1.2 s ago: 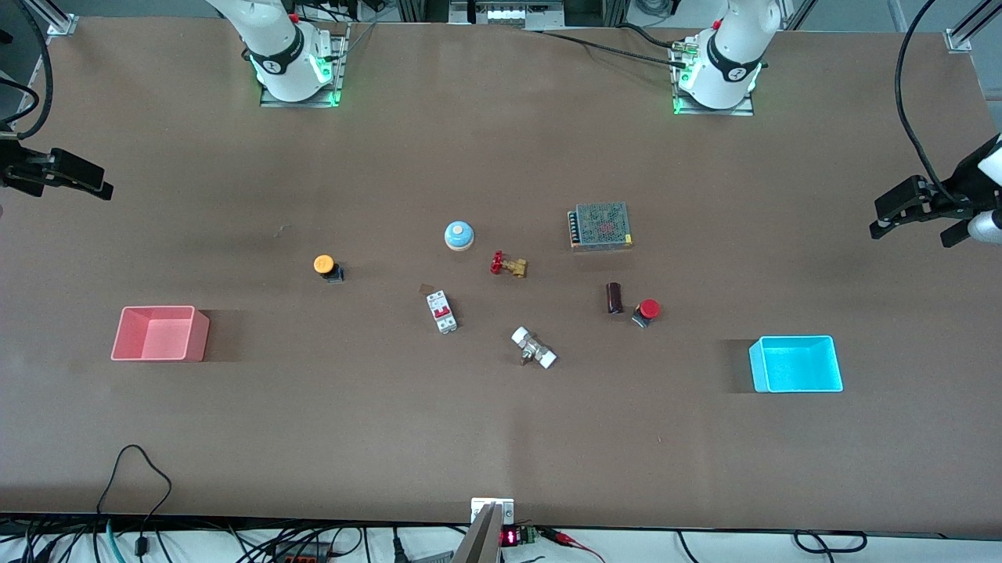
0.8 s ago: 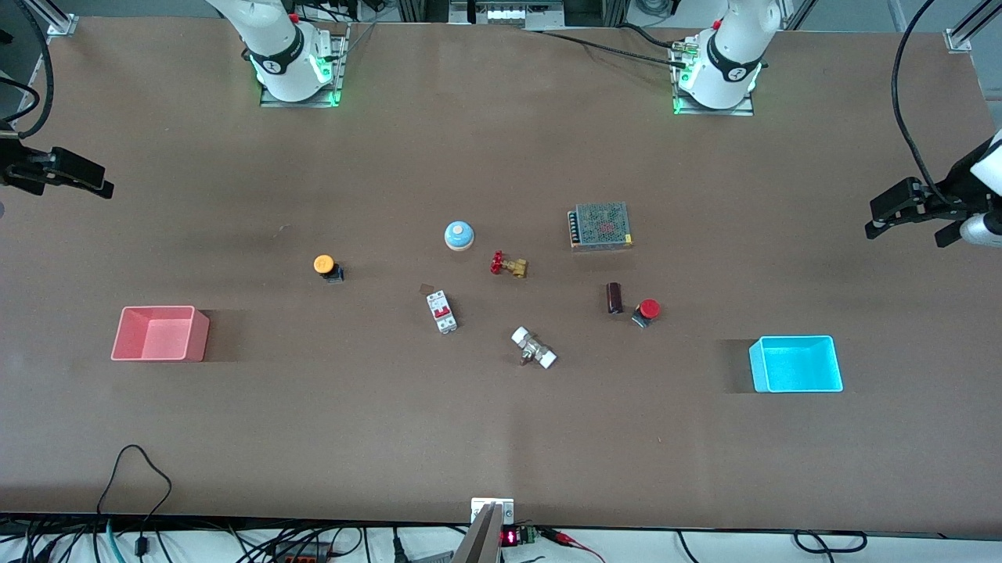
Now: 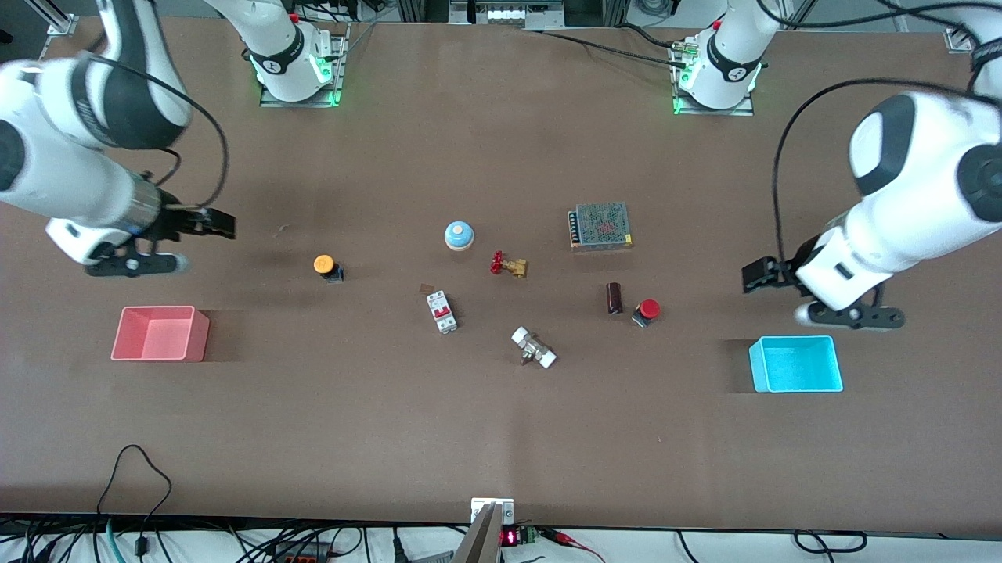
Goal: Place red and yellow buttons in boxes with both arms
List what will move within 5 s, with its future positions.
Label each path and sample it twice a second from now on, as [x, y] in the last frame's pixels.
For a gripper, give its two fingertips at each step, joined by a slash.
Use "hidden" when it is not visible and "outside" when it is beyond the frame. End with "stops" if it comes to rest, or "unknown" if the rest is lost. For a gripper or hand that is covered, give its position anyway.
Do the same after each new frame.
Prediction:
yellow push button: [327, 267] [327, 267] [327, 267] [327, 267] [327, 267] [327, 267] [322, 272] [279, 290] [189, 308] [168, 314] [153, 321]
red push button: [645, 313] [645, 313] [645, 313] [645, 313] [645, 313] [651, 315] [695, 329] [759, 349] [802, 361] [797, 361] [789, 361]
robot's left gripper: [746, 288]/[799, 291] [676, 317]/[722, 314] [642, 321]/[684, 314] [629, 311]/[670, 304] [636, 311]/[660, 307] [641, 314]/[660, 311] [689, 326]/[708, 323] [757, 343]/[778, 342] [797, 357]/[818, 358] [801, 358]/[822, 360] [784, 358]/[804, 360]
robot's right gripper: [179, 237]/[230, 234] [251, 266]/[296, 263] [280, 269]/[324, 263] [294, 271]/[336, 265] [306, 272]/[346, 265] [309, 269]/[342, 264] [315, 268]/[333, 265] [269, 290]/[289, 291] [177, 299]/[198, 300] [152, 311]/[172, 312] [145, 310]/[165, 311]

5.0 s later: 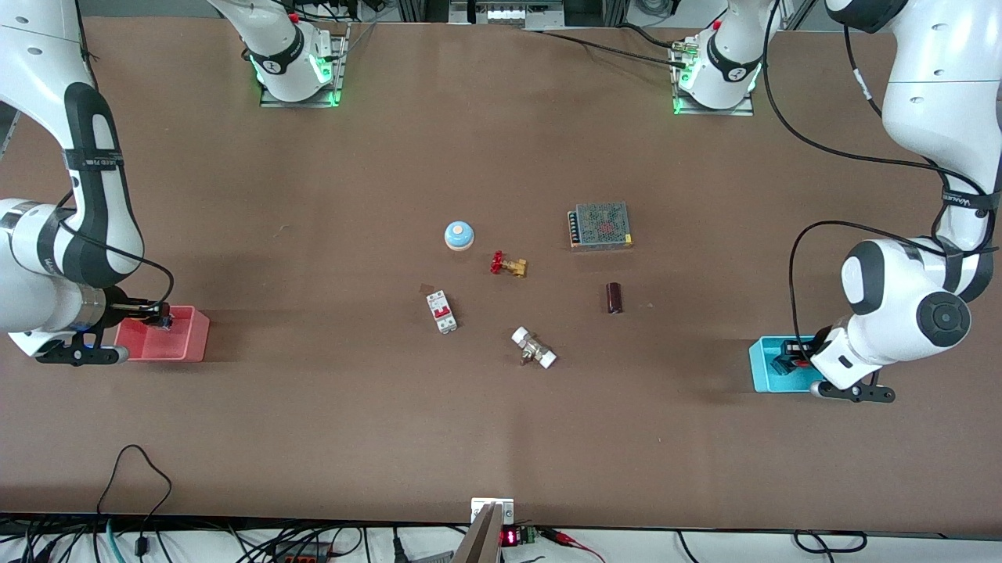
robot's left gripper: [785, 358]/[804, 360] [781, 361]/[812, 363] [799, 375]/[838, 376] [823, 346]/[873, 347] [855, 298]/[919, 298] [852, 256]/[918, 262] [844, 248]/[909, 254] [852, 241]/[918, 247] stops
robot's right gripper: [145, 310]/[165, 311] [143, 315]/[163, 315] [149, 326]/[169, 326] [156, 328]/[176, 327] [140, 329]/[183, 328] [112, 335]/[159, 334] [121, 291]/[173, 287] [93, 229]/[151, 226] [56, 219]/[117, 219] [49, 219]/[110, 219] [48, 213]/[110, 214]

